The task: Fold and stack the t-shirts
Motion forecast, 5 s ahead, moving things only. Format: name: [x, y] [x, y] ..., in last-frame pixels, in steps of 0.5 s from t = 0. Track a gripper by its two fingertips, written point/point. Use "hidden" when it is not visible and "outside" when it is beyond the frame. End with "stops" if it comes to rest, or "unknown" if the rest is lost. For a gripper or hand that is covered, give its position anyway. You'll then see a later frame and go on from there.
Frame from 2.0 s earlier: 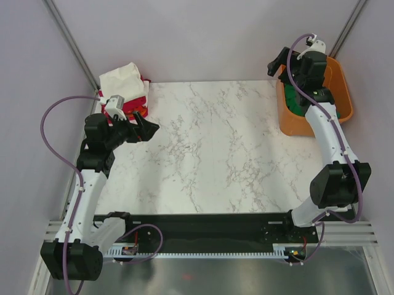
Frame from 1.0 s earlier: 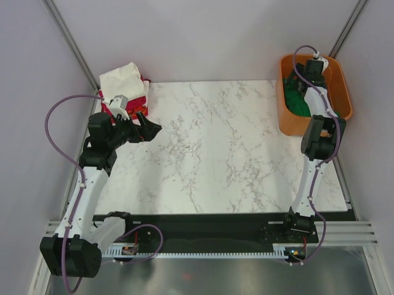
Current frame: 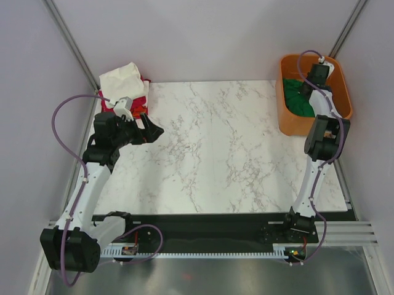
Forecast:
green t-shirt: [304, 100] [300, 53] [250, 127] [247, 155] [247, 157] [247, 157] [247, 157] [247, 157] [247, 157] [243, 156] [238, 156]
robot's left gripper: [146, 131]/[162, 130] [144, 129]/[161, 129] [141, 128]/[158, 127] [172, 157]/[189, 158] [175, 162]/[192, 159] [177, 155]/[193, 152] [181, 160]/[181, 160] [168, 164]/[184, 162] [183, 158]/[183, 158] [176, 133]/[176, 133] [169, 134]/[169, 134]
robot's right gripper: [304, 91]/[304, 91] outside [322, 17]/[335, 33] [251, 122]/[268, 131] [247, 138]/[265, 144] [247, 139]/[265, 144] [243, 150]/[260, 154] [228, 169]/[246, 170] [230, 168]/[248, 169] [213, 179]/[230, 173] [221, 182]/[223, 181]

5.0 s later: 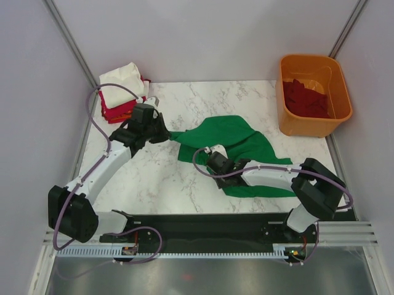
green t-shirt: [240, 156] [204, 154] [198, 159] [200, 161] [200, 161] [200, 161] [200, 161] [208, 153] [225, 88] [236, 143] [203, 125]
robot's left gripper: [170, 134]/[170, 134] [134, 122]/[134, 122] [128, 129]/[128, 129] [131, 145]/[131, 145] [139, 145]/[139, 145] [141, 146]/[141, 146] [141, 145]/[141, 145] [139, 130]/[139, 130] [93, 84]/[93, 84] [89, 107]/[89, 107] [97, 113]/[97, 113]
robot's right gripper: [220, 182]/[224, 180] [243, 159]/[244, 159] [241, 149]/[262, 149] [249, 142]/[267, 145] [279, 161]/[294, 171] [274, 154]/[286, 163] [270, 157]/[271, 157] [270, 123]/[270, 123] [325, 47]/[325, 47] [341, 38]/[341, 38] [276, 54]/[276, 54]

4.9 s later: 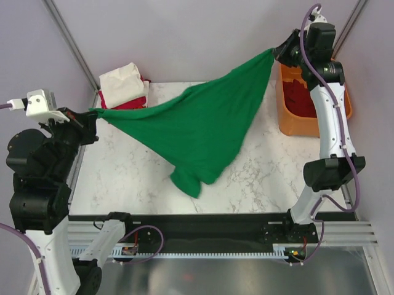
green t-shirt: [202, 122] [211, 145] [214, 155] stops
robot's left gripper: [95, 110]/[95, 110] [124, 164]/[131, 162] [138, 156]/[151, 150] [182, 134]/[192, 132] [191, 137]/[197, 136] [191, 140]/[199, 139] [191, 142]/[195, 142] [194, 142]/[195, 142] [184, 112]/[184, 112] [183, 135]/[198, 136] [191, 138]/[203, 140]
robot's right gripper: [274, 50]/[274, 50] [288, 79]/[288, 79] [262, 135]/[262, 135] [262, 138]/[262, 138] [261, 138]/[261, 138] [261, 139]/[261, 139] [260, 140]/[260, 140] [260, 140]/[260, 140] [262, 130]/[262, 130] [266, 126]/[266, 126] [265, 127]/[265, 127]

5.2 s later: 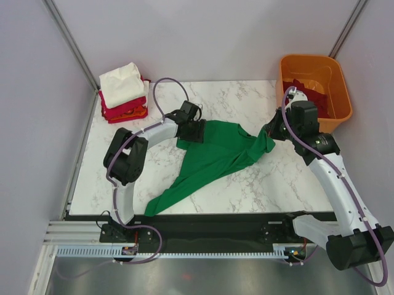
green t-shirt: [214, 155] [214, 155] [208, 155] [198, 144] [216, 157] [233, 170] [209, 158] stops
robot's left gripper: [191, 140]/[203, 142] [197, 143]/[197, 143] [195, 135]/[195, 135] [157, 106]/[157, 106] [80, 129]/[80, 129] [142, 100]/[142, 100] [147, 99]/[165, 99] [139, 87]/[158, 86] [164, 129]/[175, 127] [163, 121]/[174, 121] [159, 119]/[167, 120]
robot's right gripper: [265, 128]/[265, 128] [264, 128]/[264, 128] [264, 127]/[264, 127] [281, 108]/[281, 108] outside [272, 48]/[272, 48] [230, 79]/[246, 82] [237, 73]/[255, 76] [249, 119]/[250, 119] [247, 109]/[248, 109] [247, 110]/[247, 110]

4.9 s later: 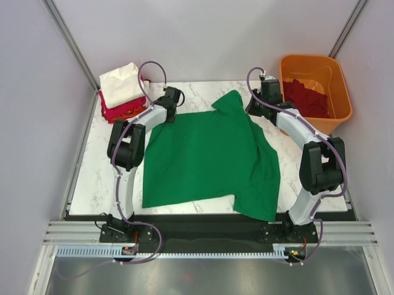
green t-shirt: [211, 159] [211, 159] [210, 159] [210, 159] [210, 159] [200, 158] [201, 158] [203, 157] stops
robot's left gripper: [160, 119]/[167, 120] [161, 120]/[161, 120] [142, 114]/[152, 117] [149, 116]/[163, 116] [165, 134]/[176, 133] [150, 135]/[162, 133] [151, 131]/[166, 130] [149, 123]/[165, 122] [148, 127]/[164, 126] [149, 154]/[165, 152] [145, 190]/[158, 180]
robot's right gripper: [247, 109]/[247, 110] [246, 110]/[246, 110] [244, 112]/[244, 112] [239, 108]/[249, 110] [244, 113]/[249, 114] [244, 115]/[251, 116] [241, 118]/[243, 118] [254, 117]/[255, 117] [258, 118]/[274, 120] [235, 123]/[253, 124] [230, 134]/[247, 136]

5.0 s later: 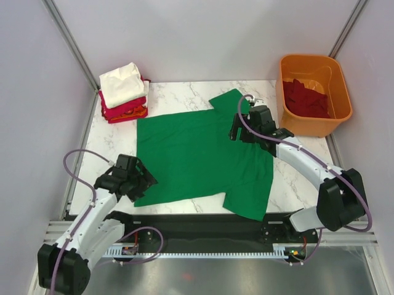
robot's left gripper: [143, 193]/[156, 182] [134, 172]/[144, 160] [129, 127]/[139, 118] [136, 130]/[148, 125] [138, 133]/[150, 128] [137, 133]/[149, 128] [131, 129]/[144, 125] [139, 126]/[149, 124] [133, 123]/[144, 121] [139, 121]/[139, 121] [135, 116]/[135, 116]
robot's right gripper: [230, 134]/[247, 136] [229, 131]/[246, 133] [228, 91]/[242, 95] [230, 93]/[244, 95] [229, 88]/[241, 91] [230, 92]/[230, 92] [239, 95]/[239, 95] [240, 96]/[240, 96] [245, 95]/[245, 95] stops

